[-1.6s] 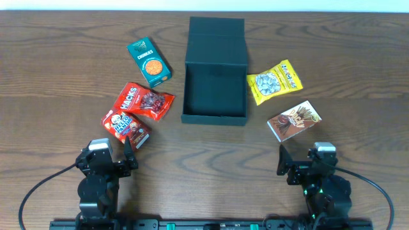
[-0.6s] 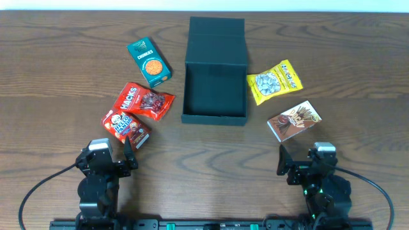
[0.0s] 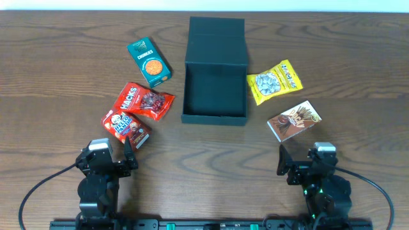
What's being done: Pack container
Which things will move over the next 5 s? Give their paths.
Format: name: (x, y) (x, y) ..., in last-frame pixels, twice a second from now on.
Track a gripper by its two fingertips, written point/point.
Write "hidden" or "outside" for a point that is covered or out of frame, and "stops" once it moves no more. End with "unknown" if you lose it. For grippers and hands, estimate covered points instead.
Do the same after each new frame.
robot's left gripper: (94, 142)/(127, 137) (94, 142)/(127, 137) (94, 142)/(127, 137) (94, 142)/(127, 137) (104, 141)/(134, 136) (106, 123)/(129, 118) (117, 84)/(144, 77) (135, 91)/(158, 80) (132, 77)/(153, 60) (136, 57)/(158, 38) (137, 67)/(158, 50)
robot's right gripper: (282, 146)/(314, 146) (283, 144)/(315, 144) (295, 128)/(308, 138) (291, 136)/(302, 151) (287, 141)/(307, 153) (287, 128)/(312, 138) (283, 113)/(308, 124) (284, 109)/(308, 119) (284, 108)/(309, 119) (293, 106)/(319, 117) (294, 106)/(320, 116)

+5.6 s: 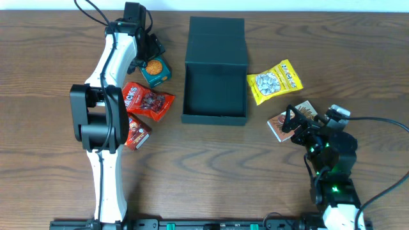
teal Chunkies cookie box: (149, 62) (149, 62) (148, 63) (148, 61) (167, 60) (200, 82) (208, 94) (207, 94) (207, 94) (206, 94) (202, 93)
robot's left gripper: (135, 66)/(157, 52) (136, 69)/(158, 57) (136, 72)/(159, 60) (137, 70)/(157, 62) (157, 53)/(179, 50) (194, 84)/(215, 86) (196, 85)/(222, 87) (227, 94)/(231, 95) (222, 106)/(223, 107) (220, 99)/(221, 99) (215, 97)/(216, 97)
robot's right gripper: (289, 106)/(314, 116) (289, 107)/(314, 116) (288, 107)/(313, 117) (288, 107)/(313, 117) (291, 104)/(315, 114) (305, 102)/(328, 115) (305, 102)/(328, 115) (307, 101)/(330, 114) (329, 89)/(352, 104) (325, 93)/(348, 108) (324, 95)/(346, 110)

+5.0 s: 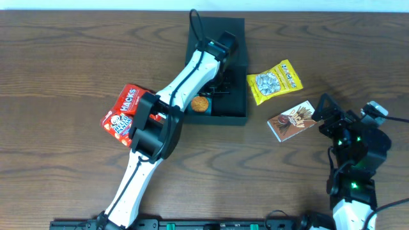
brown Pocky box: (294, 121) (294, 121) (294, 121) (294, 121) (294, 121) (294, 121) (294, 121) (294, 121) (293, 121) (292, 113) (258, 77)
robot's left gripper: (215, 97)/(216, 97) (213, 96)/(214, 96) (212, 56)/(212, 56) (171, 39)/(177, 38) (157, 38)/(171, 34) (151, 38)/(174, 33) (149, 39)/(175, 32) (148, 39)/(176, 32) (147, 39)/(177, 32) (140, 38)/(170, 30) (116, 37)/(145, 27)
robot's right gripper: (324, 95)/(346, 110) (323, 95)/(345, 111) (305, 108)/(325, 123) (304, 100)/(316, 120) (293, 96)/(309, 122) (289, 98)/(307, 122) (284, 109)/(304, 132) (282, 111)/(300, 134) (284, 114)/(300, 131) (281, 106)/(300, 118) (246, 77)/(268, 82)

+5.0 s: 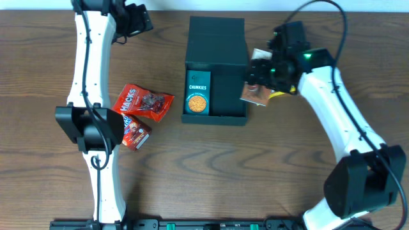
brown Pocky box: (258, 77) (232, 81) (224, 95) stops
robot's left gripper: (116, 37)/(145, 27) (112, 38)/(141, 27) (112, 39)/(141, 28) (111, 51)/(140, 43) (87, 65)/(112, 53) (67, 80)/(100, 66) (95, 127)/(122, 110) (114, 142)/(135, 122) (124, 146)/(144, 125) (121, 148)/(140, 126) (121, 145)/(137, 127)
robot's right gripper: (246, 77)/(268, 82) (217, 85)/(239, 86) (211, 96)/(239, 96) (218, 66)/(249, 64) (281, 37)/(316, 40) (283, 27)/(319, 29) stops

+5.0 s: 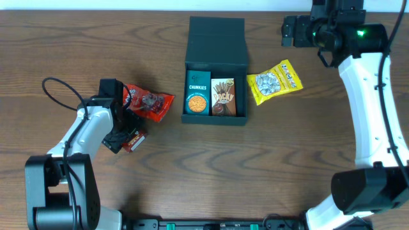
red Hello Panda box: (124, 131) (133, 117) (148, 94) (159, 87) (165, 99) (166, 102) stops
robot's left gripper: (121, 145)/(137, 127) (115, 133)/(132, 119) (123, 105)/(143, 94) (168, 80)/(194, 77) (163, 87)/(193, 85) (148, 92)/(178, 88) (153, 99)/(181, 94) (149, 103)/(177, 98) (148, 101)/(176, 97) (152, 103)/(180, 97) (154, 108)/(181, 101)

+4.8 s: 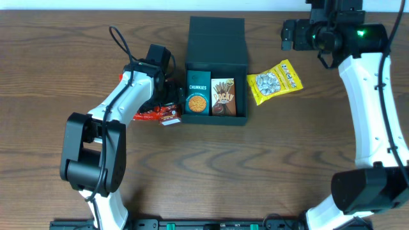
red Hello Panda box: (167, 104) (169, 103) (169, 103) (168, 103) (169, 96) (178, 77) (203, 95) stops
robot's left gripper: (153, 106)/(181, 100) (158, 109)/(181, 102) (158, 109)/(180, 103) (158, 110)/(178, 105) (157, 110)/(174, 107) (167, 76)/(185, 74) (194, 83)/(214, 84) (193, 84)/(213, 85) (217, 73)/(217, 73) (221, 88)/(221, 88) (218, 94)/(219, 94)
robot's right gripper: (283, 33)/(318, 33) (281, 33)/(317, 33) (281, 33)/(316, 33) (281, 33)/(316, 33) (281, 33)/(316, 32) (283, 31)/(319, 31) (304, 28)/(338, 32) (303, 31)/(337, 36) (302, 32)/(336, 37) (313, 34)/(346, 41) (314, 33)/(346, 41)

